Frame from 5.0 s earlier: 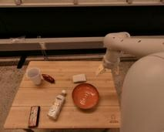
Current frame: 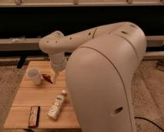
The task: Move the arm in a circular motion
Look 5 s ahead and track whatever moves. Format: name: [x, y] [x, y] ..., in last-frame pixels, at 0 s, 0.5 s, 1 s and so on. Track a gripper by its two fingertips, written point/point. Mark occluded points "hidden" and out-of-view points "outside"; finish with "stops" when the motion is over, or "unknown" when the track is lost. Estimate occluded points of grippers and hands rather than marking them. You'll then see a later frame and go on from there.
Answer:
robot's right gripper: [54, 83]/[69, 72] [53, 85]/[69, 74] [54, 89]/[70, 77] [54, 91]/[71, 79] [54, 94]/[71, 82] [54, 98]/[71, 84] [54, 98]/[71, 85] [55, 99]/[72, 85] stops

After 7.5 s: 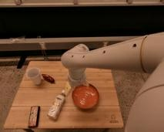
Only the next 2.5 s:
robot's right gripper: [67, 95]/[84, 85] [72, 94]/[90, 86] [78, 91]/[97, 85] [87, 86]/[104, 81] [90, 79]/[106, 75] [88, 74]/[103, 70]

